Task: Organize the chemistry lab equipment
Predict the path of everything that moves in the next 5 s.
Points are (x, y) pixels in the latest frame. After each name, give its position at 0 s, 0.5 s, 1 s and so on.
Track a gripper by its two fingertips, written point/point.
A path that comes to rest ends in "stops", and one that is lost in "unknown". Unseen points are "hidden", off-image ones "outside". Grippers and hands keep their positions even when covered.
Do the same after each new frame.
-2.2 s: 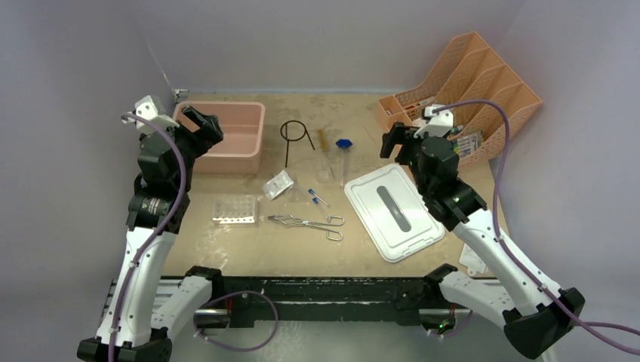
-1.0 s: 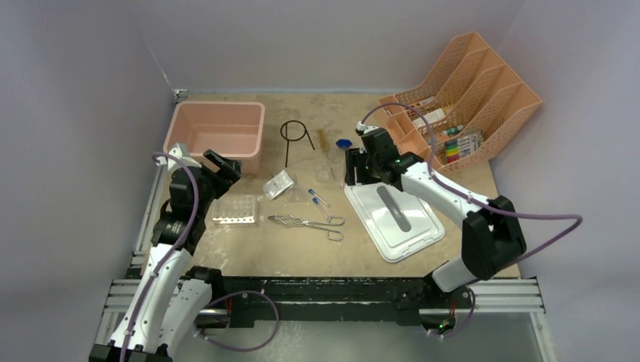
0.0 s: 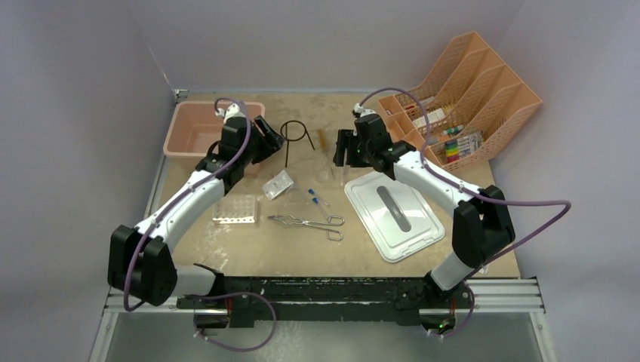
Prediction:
black wire tripod stand: (296, 138) (296, 138) (279, 116) (262, 92) (237, 96) (237, 124) (245, 123) (247, 118) (243, 122) stops
robot's left gripper: (269, 147)/(282, 138) (279, 137)/(285, 134) (286, 130)/(288, 130) (275, 95)/(276, 94) (212, 87)/(214, 86) (224, 124)/(225, 123) (237, 115)/(238, 114) (244, 111)/(245, 110) (233, 117)/(234, 116) (222, 136)/(230, 126) (234, 129)/(237, 125)

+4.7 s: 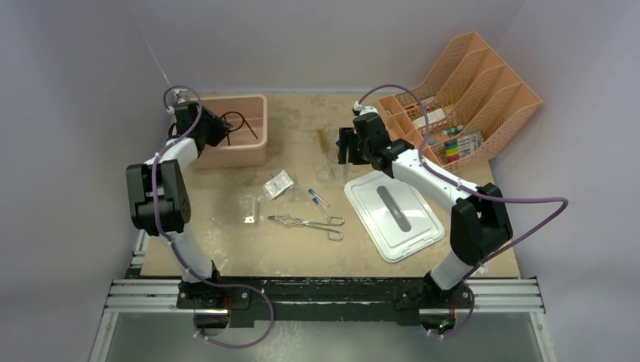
graduated cylinder with blue base: (344, 161) (344, 161) (344, 161) (344, 161) (344, 161) (344, 161) (346, 160) (338, 146) (318, 118) (309, 123) (306, 124)
robot's left gripper: (225, 134)/(230, 127) (241, 124)/(243, 120) (243, 123)/(248, 115) (223, 113)/(236, 99) (194, 110)/(211, 95) (210, 128)/(226, 114) (221, 128)/(237, 115) (245, 117)/(262, 102) (296, 110)/(306, 100) (309, 113)/(312, 110) (305, 115)/(309, 112)
robot's right gripper: (339, 156)/(359, 155) (339, 155)/(359, 155) (340, 156)/(360, 155) (341, 154)/(361, 154) (340, 157)/(355, 158) (339, 166)/(351, 167) (342, 168)/(346, 168) (350, 130)/(354, 130) (314, 126)/(317, 125) (305, 131)/(307, 131) (305, 141)/(311, 139)

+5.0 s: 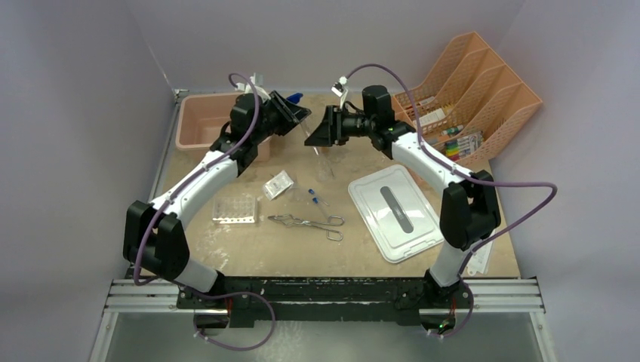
graduated cylinder with blue base: (306, 124) (308, 127) (298, 125) (247, 120) (219, 123) (220, 127) (220, 131) (222, 132) (228, 134) stops
robot's left gripper: (305, 114)/(309, 111) (305, 118)/(310, 113) (302, 120)/(305, 117) (231, 108)/(234, 103) (207, 122)/(208, 116) (217, 131)/(218, 126) (223, 136)/(223, 130) (221, 136)/(222, 126) (206, 117)/(211, 102) (205, 114)/(220, 100) (217, 125)/(235, 114)
robot's right gripper: (305, 142)/(312, 141) (308, 145)/(310, 145) (305, 144)/(314, 142) (322, 126)/(337, 124) (331, 139)/(349, 137) (338, 137)/(357, 135) (340, 136)/(360, 134) (343, 135)/(362, 133) (345, 134)/(365, 133) (334, 142)/(349, 143) (324, 157)/(339, 156)

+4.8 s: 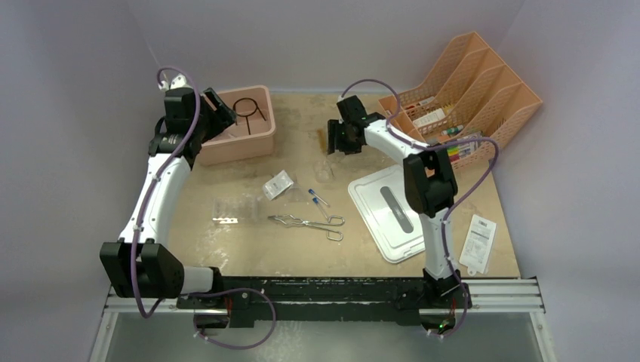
tan test tube brush: (325, 149) (325, 149) (327, 150) (331, 110) (311, 94) (301, 97) (298, 101) (277, 97) hidden hidden hidden
robot's left gripper: (217, 125)/(234, 113) (217, 128)/(235, 117) (220, 129)/(238, 119) (233, 122)/(248, 111) (286, 115)/(299, 106) (299, 106)/(304, 102) (306, 113)/(308, 111) (297, 111)/(297, 111) (226, 100)/(227, 99) (218, 115)/(219, 114) (226, 128)/(226, 127)
robot's right gripper: (329, 153)/(344, 153) (324, 160)/(333, 159) (331, 158)/(331, 158) (337, 130)/(337, 130) (313, 114)/(313, 114) (306, 121)/(306, 121) (304, 124)/(304, 124) (303, 125)/(310, 122) (326, 111)/(342, 107) (330, 119)/(347, 116) (329, 125)/(346, 122)

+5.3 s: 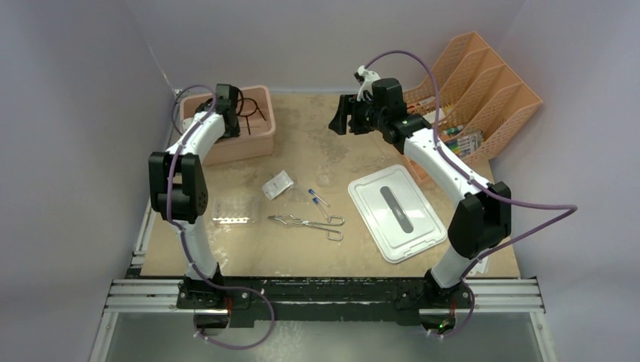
small clear glass beaker: (322, 176) (322, 176) (322, 176) (322, 176) (322, 176) (322, 176) (322, 176) (322, 176) (321, 176) (305, 152) (268, 106)
robot's left gripper: (232, 130)/(232, 129) (237, 134)/(234, 125) (222, 119)/(220, 106) (236, 100)/(246, 85) (298, 138)/(321, 140) (313, 158)/(335, 168) (316, 165)/(335, 175) (315, 165)/(330, 173) (314, 168)/(329, 174) (303, 154)/(319, 158) (257, 97)/(276, 94)
robot's right gripper: (330, 125)/(347, 123) (331, 127)/(349, 124) (333, 127)/(352, 124) (343, 132)/(363, 133) (377, 142)/(396, 150) (383, 143)/(401, 152) (383, 143)/(401, 153) (382, 145)/(400, 154) (379, 147)/(396, 155) (384, 134)/(400, 142) (382, 125)/(398, 132)

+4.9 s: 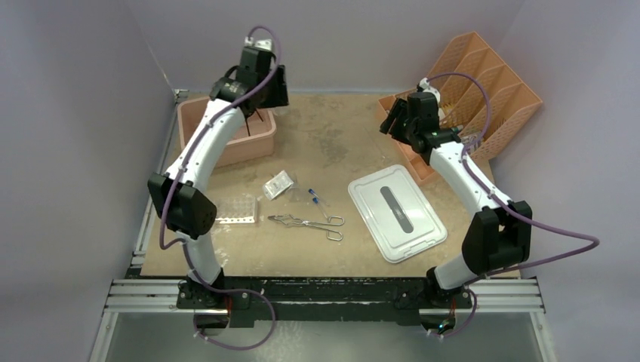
small clear glass beaker: (277, 107) (208, 102) (214, 122) stops
robot's left gripper: (267, 101)/(285, 99) (195, 100)/(212, 91) (204, 122)/(219, 115) (198, 122)/(213, 116) (199, 121)/(214, 114) (202, 115)/(217, 108) (208, 113)/(222, 106) (211, 125)/(225, 118) (209, 126)/(223, 119) (209, 126)/(227, 117) (200, 119)/(218, 111)
robot's right gripper: (383, 126)/(399, 133) (378, 123)/(394, 130) (375, 121)/(391, 127) (375, 122)/(391, 129) (375, 122)/(391, 129) (374, 126)/(389, 132) stops

